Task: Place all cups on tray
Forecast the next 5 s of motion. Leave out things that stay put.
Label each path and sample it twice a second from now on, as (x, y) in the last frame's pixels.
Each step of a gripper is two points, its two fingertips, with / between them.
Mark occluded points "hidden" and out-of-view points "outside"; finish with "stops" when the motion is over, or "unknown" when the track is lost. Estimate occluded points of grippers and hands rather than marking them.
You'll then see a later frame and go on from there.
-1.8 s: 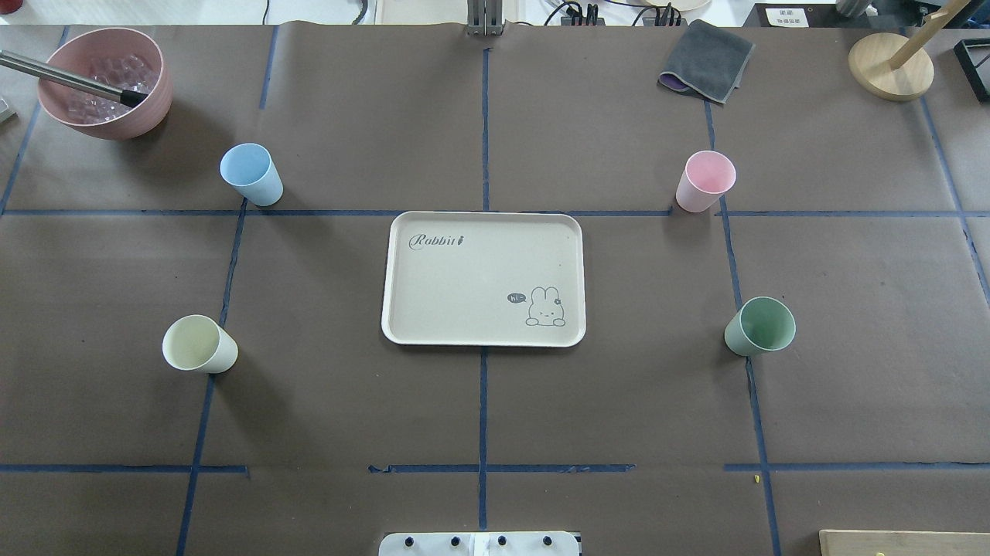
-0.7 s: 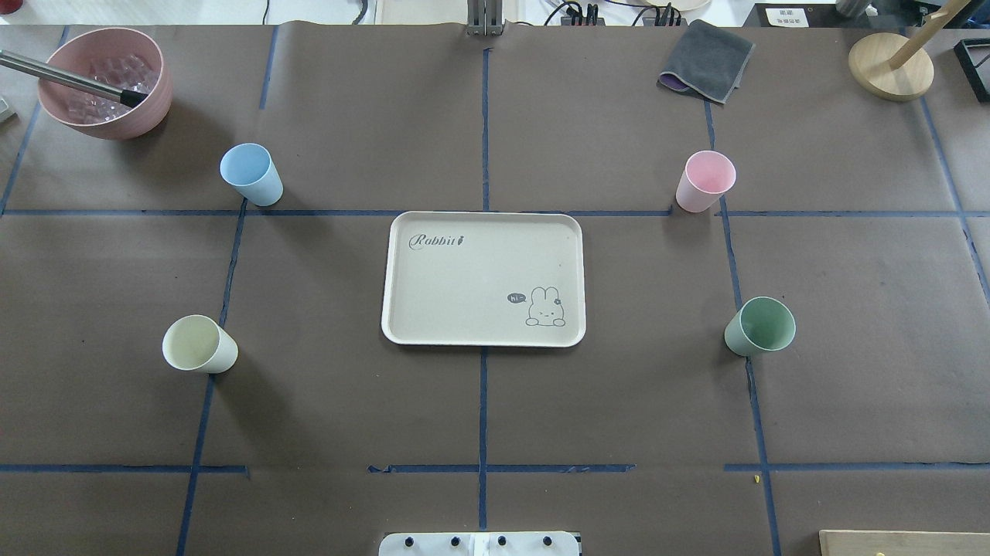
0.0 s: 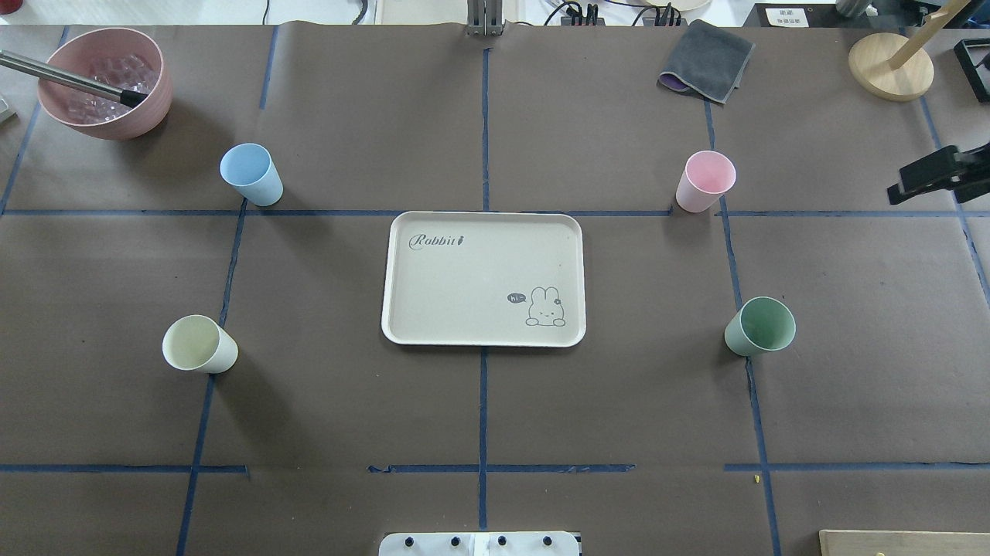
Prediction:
green cup: (760, 326) (760, 326) (760, 326) (760, 326) (758, 325) (740, 316) (693, 304) (623, 299) (559, 295) stops
robot's right gripper: (895, 198)/(957, 195) (794, 264)/(858, 265) (771, 296)/(834, 294) (762, 319)/(821, 315) (768, 323)/(799, 320) (775, 321)/(776, 321) (696, 289)/(697, 289) (599, 279)/(601, 280) (582, 297)/(585, 298) (567, 275)/(603, 285) (648, 211)/(714, 219)

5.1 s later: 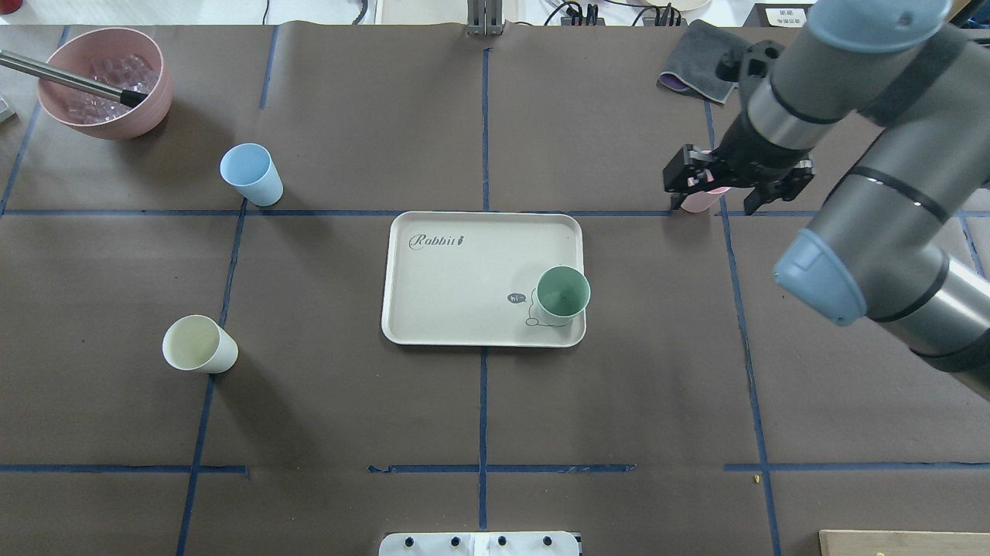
blue cup: (252, 175) (252, 175) (252, 175) (252, 175) (252, 175) (257, 168) (305, 159) (359, 172) (399, 204) (430, 229) (430, 229)
robot's left gripper: outside (14, 122)/(77, 126) (134, 146)/(196, 145) (173, 159)/(226, 155) (194, 177)/(239, 174) (231, 171)/(233, 171) (266, 153)/(268, 153) (364, 179)/(365, 178) (406, 227)/(408, 227) (386, 239)/(414, 229) (270, 212)/(336, 202)
robot's right gripper: (679, 205)/(745, 209) (913, 211)/(975, 195) outside outside outside outside outside outside outside outside (953, 209)/outside

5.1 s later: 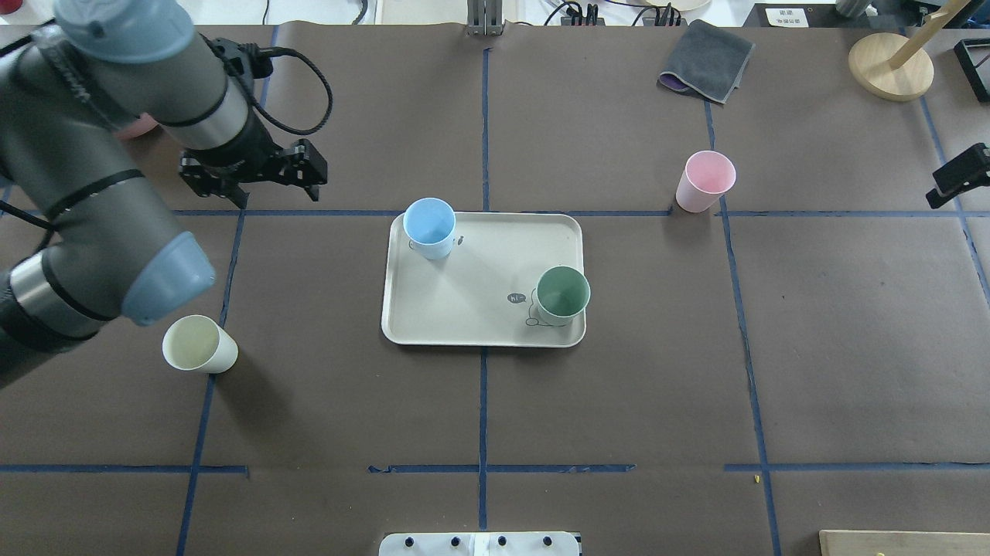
pink cup: (705, 181) (705, 181) (705, 181) (705, 181) (703, 179) (697, 175) (670, 168) (620, 176) (564, 207) (552, 225) (552, 230)
robot's left gripper: (247, 203)/(313, 196) (167, 181)/(234, 180) stops
robot's right gripper: (935, 203)/outside (810, 181)/(867, 180) (732, 174)/(782, 173) (718, 171)/(767, 168) (712, 189)/(750, 185) (722, 180)/(724, 180) (697, 170)/(699, 170) (641, 182)/(643, 183) (583, 218)/(585, 219) (574, 231)/(576, 232) (559, 233)/(585, 242)

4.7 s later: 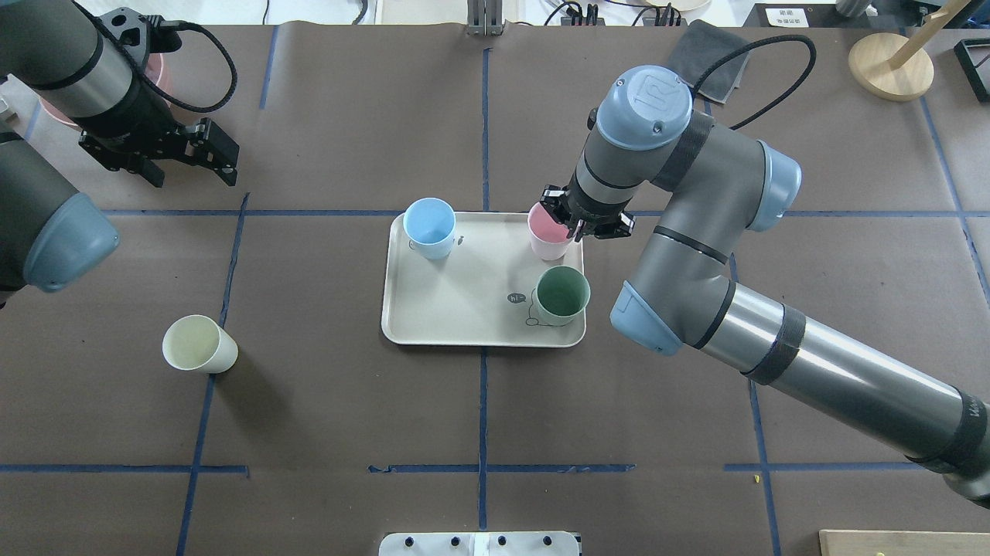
pale yellow cup: (200, 344) (200, 344) (200, 344) (200, 344) (200, 344) (200, 344) (200, 344) (200, 344) (201, 344) (217, 343) (297, 305)
robot's left gripper: (164, 181)/(231, 180) (164, 181)/(231, 180) (128, 204)/(195, 204) (64, 251)/(132, 253) (97, 300)/(163, 298) (117, 318)/(182, 314) (118, 325)/(184, 322) (125, 343)/(189, 339) (146, 351)/(193, 346) (194, 348)/(197, 348) (266, 315)/(269, 315)
robot's right gripper: (572, 235)/(576, 236) (558, 220)/(594, 232) (639, 162)/(697, 176) (805, 166)/(862, 164) (928, 213)/(983, 201) (937, 217)/outside stops

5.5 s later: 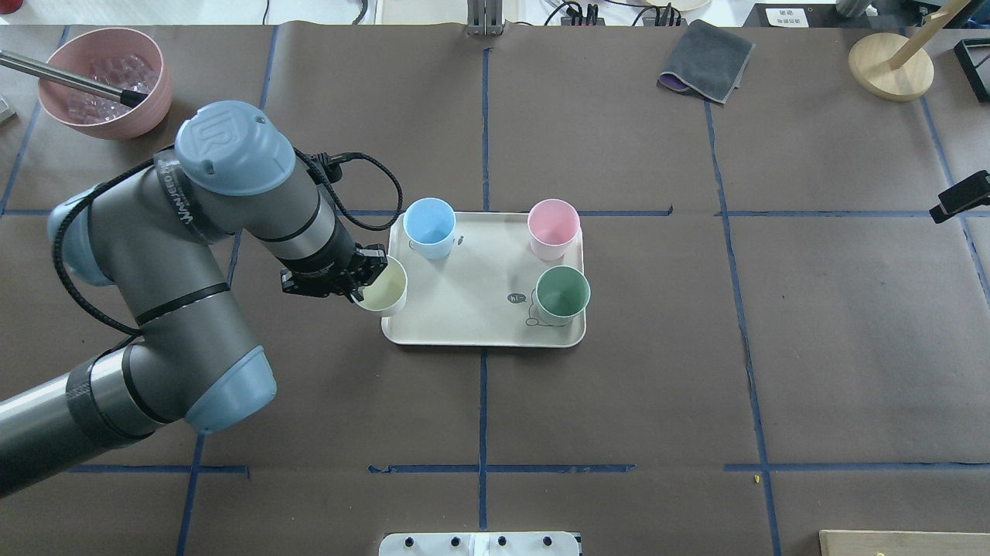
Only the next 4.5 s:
pale yellow cup: (379, 286) (413, 288) stops
robot's left gripper: (354, 295)/(356, 294) (393, 298)/(395, 297) (369, 295)/(408, 282) (253, 247)/(319, 235) (51, 188)/(118, 200) outside outside stops
robot's right gripper: (936, 217)/outside (936, 216)/outside (935, 215)/outside (943, 214)/outside outside outside outside outside stops

